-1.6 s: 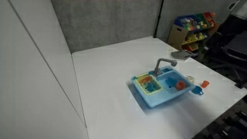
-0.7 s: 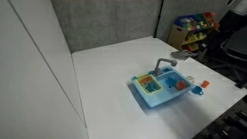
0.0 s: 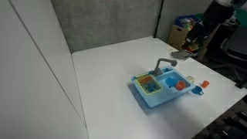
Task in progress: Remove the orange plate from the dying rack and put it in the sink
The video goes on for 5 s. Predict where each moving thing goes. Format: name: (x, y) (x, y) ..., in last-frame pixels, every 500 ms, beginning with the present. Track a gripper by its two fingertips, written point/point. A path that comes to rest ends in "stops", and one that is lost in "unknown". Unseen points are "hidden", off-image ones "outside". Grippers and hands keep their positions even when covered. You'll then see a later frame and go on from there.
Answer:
gripper: (197, 43)/(186, 46) (180, 48)/(169, 53) (171, 53)/(161, 59) (170, 61)/(161, 67) (166, 63)/(157, 69) (165, 62)/(157, 69) (160, 59)/(152, 66) (158, 60)/(152, 67) (152, 63)/(149, 71) (147, 65)/(145, 72) (148, 65)/(145, 73)

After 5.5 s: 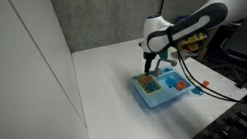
orange plate: (146, 81) (146, 81) (146, 81) (146, 81) (145, 81) (145, 78) (144, 73) (145, 69) (148, 64) (152, 61) (153, 58)
gripper: (149, 67)/(147, 74) (150, 70)/(149, 78) (149, 72)/(149, 80) (149, 75)/(149, 80) (149, 75)/(149, 76) (149, 74)/(149, 74) (148, 67)/(148, 68) (149, 64)/(149, 65) (152, 60)/(151, 60) (157, 56)/(156, 56) (159, 55)/(158, 55)

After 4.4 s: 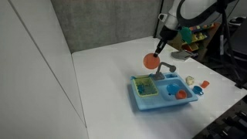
orange plate: (151, 61) (153, 59) (154, 57) (157, 49) (166, 47) (180, 50) (186, 53) (192, 57) (193, 57) (196, 60) (195, 68)
gripper: (156, 56)/(155, 57) (158, 54)/(158, 55) (158, 54)/(158, 55) (161, 45)/(161, 45) (170, 43)/(170, 43) (184, 46)/(184, 46) (196, 51)/(196, 51) (197, 53)/(197, 53) (198, 53)/(198, 53) (201, 56)/(201, 57) (199, 65)/(199, 65)

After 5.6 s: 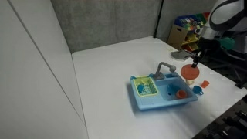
orange plate: (190, 72) (187, 75) (183, 77) (180, 79) (177, 81) (176, 82) (176, 84) (174, 88) stops
gripper: (194, 68)/(194, 68) (192, 69)/(192, 70) (186, 72)/(186, 72) (181, 73)/(180, 73) (179, 76)/(179, 76) (179, 78)/(179, 79) (179, 79)/(179, 79) (180, 78)/(178, 79) (183, 75)/(178, 78) (188, 68)/(181, 71) (193, 62)/(185, 65)

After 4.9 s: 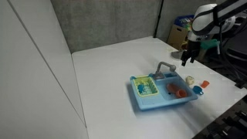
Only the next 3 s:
gripper: (192, 63)/(184, 66) (197, 61)/(189, 64) (205, 59)/(197, 64) (216, 59)/(207, 64) (229, 54)/(220, 59) (239, 45)/(230, 50) (242, 40)/(234, 43)

